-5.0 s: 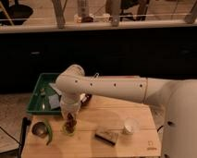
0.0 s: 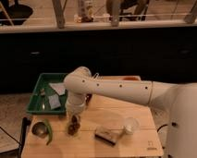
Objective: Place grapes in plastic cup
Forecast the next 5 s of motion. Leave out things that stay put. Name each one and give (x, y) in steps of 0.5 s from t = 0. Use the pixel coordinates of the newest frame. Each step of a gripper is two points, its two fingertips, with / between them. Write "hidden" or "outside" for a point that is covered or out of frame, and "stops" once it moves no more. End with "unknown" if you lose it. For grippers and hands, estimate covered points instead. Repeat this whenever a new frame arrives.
robot's right gripper: (76, 125)/(71, 124) (77, 125)/(70, 124) (77, 125)/(71, 124) (79, 125)/(69, 124) (78, 125)/(72, 124) (79, 125)/(72, 124) (81, 125)/(70, 123) (75, 123)/(74, 123) (77, 123)/(71, 122) (84, 123)/(63, 120) (84, 123)/(60, 119)

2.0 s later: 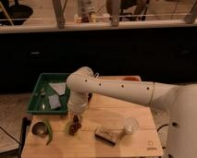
robot's right gripper: (78, 125)/(72, 124) (79, 125)/(72, 124) (81, 125)/(70, 123) (75, 123)/(74, 123) (77, 123)/(71, 122) (84, 123)/(63, 120) (84, 123)/(60, 119) (82, 120)/(59, 116) (79, 118)/(56, 112) stops

